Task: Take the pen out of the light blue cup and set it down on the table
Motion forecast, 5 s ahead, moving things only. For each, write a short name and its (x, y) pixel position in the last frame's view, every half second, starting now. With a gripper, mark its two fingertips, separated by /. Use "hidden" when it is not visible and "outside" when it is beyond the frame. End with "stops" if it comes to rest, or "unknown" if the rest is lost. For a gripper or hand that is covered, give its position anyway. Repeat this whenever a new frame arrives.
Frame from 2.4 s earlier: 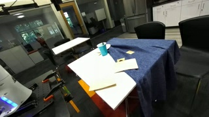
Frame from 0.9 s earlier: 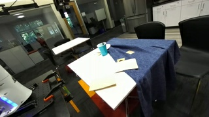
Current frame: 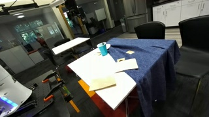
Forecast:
gripper: (84, 24)/(77, 26) (88, 29)/(80, 30) (90, 31)/(82, 32) (92, 31)/(84, 32) (94, 35)/(87, 36) (95, 39)/(90, 39) (97, 41)/(93, 41) (100, 42)/(96, 42) (102, 42)/(99, 42) (104, 43)/(101, 44) (105, 45)/(102, 45)

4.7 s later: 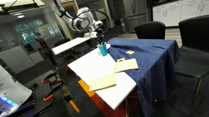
dark green pen: (103, 48) (103, 48) (103, 48) (103, 47) (101, 43) (97, 37) (92, 34) (85, 37) (81, 41) (81, 46) (82, 51)
gripper: (104, 44)/(101, 44) (105, 45)/(102, 45) (105, 45)/(104, 45) (104, 44)/(103, 44) (102, 39)/(101, 39) (98, 32)/(97, 32) (93, 28)/(92, 29) (86, 31)/(85, 32) (82, 37)/(81, 37) (81, 42)/(80, 42) (83, 47)/(82, 47)

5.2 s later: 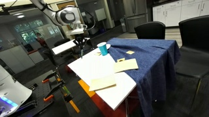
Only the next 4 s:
dark green pen: (82, 53) (83, 56) (85, 58) (87, 61) (88, 61) stops
gripper: (83, 49)/(82, 49) (85, 52)/(84, 52) (87, 55)/(85, 55) (88, 57)/(86, 57) (91, 56)/(85, 57) (93, 51)/(86, 52) (92, 42)/(84, 44) (90, 36)/(81, 37) (89, 35)/(81, 37)

